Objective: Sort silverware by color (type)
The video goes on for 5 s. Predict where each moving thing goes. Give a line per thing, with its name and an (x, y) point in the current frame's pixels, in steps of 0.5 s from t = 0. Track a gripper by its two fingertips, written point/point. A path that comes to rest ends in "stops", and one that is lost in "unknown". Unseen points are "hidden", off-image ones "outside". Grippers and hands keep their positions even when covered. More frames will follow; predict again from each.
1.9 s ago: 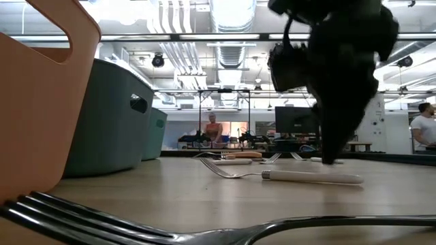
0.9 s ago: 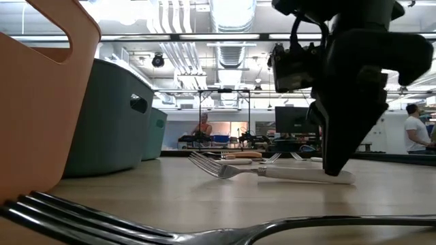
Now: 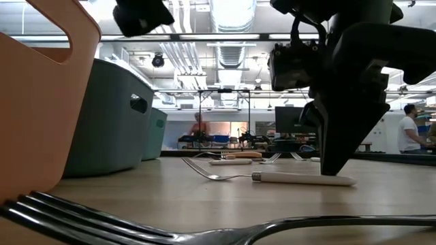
white-handled fork: (270, 176) (265, 176) (263, 177) (262, 177) (262, 177) (262, 177) (260, 177) (258, 176) (256, 176) (249, 175) (246, 174)
pink plastic basket: (40, 97) (40, 97) (49, 102) (56, 105) stops
robot's left gripper: (172, 20)/outside (199, 92)/(193, 86) (219, 119)/(216, 117) (239, 81)/(238, 74) (247, 107)/(250, 99) (239, 151)/(241, 148) (216, 172)/(218, 173) (209, 195)/(209, 197) (210, 196)/(210, 197) (208, 197)/(208, 199) (207, 198)/(207, 199)
robot's right gripper: (359, 235)/(358, 235) (356, 237)/(351, 234) (352, 237)/(348, 234) (352, 236)/(348, 234) (353, 237)/(349, 234) (354, 237)/(350, 234) (346, 222)/(343, 220) (326, 185)/(324, 186) (325, 153)/(323, 155) (327, 165)/(320, 168) (325, 161)/(315, 160)

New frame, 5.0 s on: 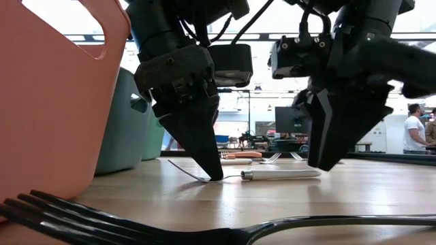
white-handled fork: (246, 174) (246, 174) (249, 175) (251, 176) (253, 176) (255, 175) (258, 175) (260, 174) (269, 173) (276, 172) (275, 172)
robot's left gripper: (207, 198)/(207, 199) (208, 198)/(208, 200) (215, 197)/(215, 198) (223, 188)/(224, 188) (221, 193)/(222, 193) (244, 174)/(245, 173) (244, 173)/(247, 174) (239, 183)/(242, 189) (238, 188)/(238, 189) (235, 189)/(236, 191) (233, 194)/(233, 194)
robot's right gripper: (325, 161)/(315, 160) (325, 183)/(314, 178) (319, 197)/(312, 192) (329, 209)/(329, 209) (343, 216)/(336, 212) (347, 227)/(339, 222) (349, 229)/(344, 226) (350, 229)/(346, 226) (362, 231)/(356, 229) (347, 215)/(344, 216) (341, 212)/(337, 213)

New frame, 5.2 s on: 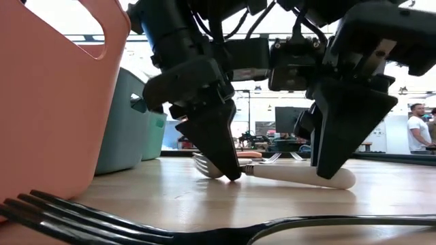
white-handled fork: (274, 171) (270, 172) (267, 172) (275, 171) (293, 166) (313, 151) (323, 106) (264, 37) hidden hidden hidden
robot's left gripper: (228, 198)/(228, 198) (230, 199)/(230, 199) (229, 180)/(229, 180) (218, 170)/(218, 170) (228, 143)/(230, 140) (219, 146)/(222, 145) (229, 86)/(233, 82) (185, 6)/outside outside outside outside
robot's right gripper: (332, 192)/(326, 195) (335, 203)/(331, 203) (344, 208)/(342, 208) (349, 204)/(347, 204) (347, 176)/(346, 176) (362, 153)/(360, 154) (378, 116)/(376, 117) (272, 38)/(273, 40) outside outside outside

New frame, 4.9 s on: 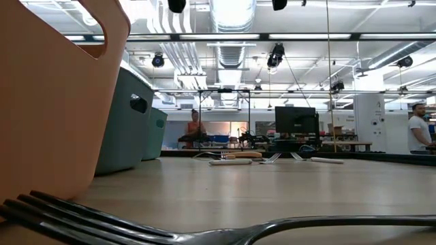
all-metal fork: (228, 231) (228, 231) (228, 231) (228, 231) (228, 231) (228, 231) (228, 231) (228, 231) (228, 231) (228, 231) (249, 207)
robot's right gripper: outside outside outside outside (304, 3)/(303, 17) (324, 24)/(322, 43) (376, 50)/(350, 76) (357, 129)/(328, 142) (389, 155)/(340, 166) (376, 201)/(334, 195) outside

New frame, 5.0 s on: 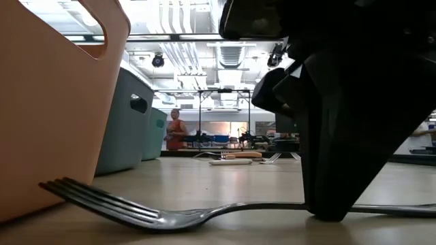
all-metal fork: (249, 207) (264, 199) (276, 182) (272, 182) (260, 151) (228, 69) (184, 8) (176, 3) (176, 3) (175, 3) (172, 1)
robot's right gripper: outside (307, 190)/(306, 190) (297, 188)/(297, 188) (278, 200)/(276, 199) (260, 154)/(260, 154) (230, 71)/(230, 72) outside outside outside outside outside

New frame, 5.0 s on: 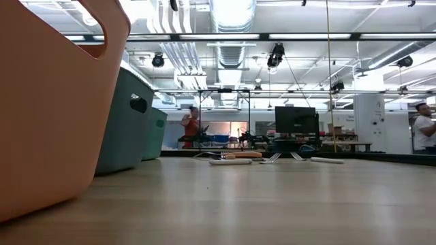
all-metal fork: (172, 1) (171, 3) (169, 4) (165, 5) (109, 20) hidden hidden hidden hidden hidden hidden
robot's left gripper: outside outside outside outside outside (65, 46)/(65, 46) outside outside outside stops
robot's right gripper: outside outside outside outside outside (241, 54)/(242, 56) (253, 88)/(250, 91) (253, 126)/(250, 125) (261, 163)/(258, 160) (257, 162)/(254, 159) (248, 155)/(244, 151)

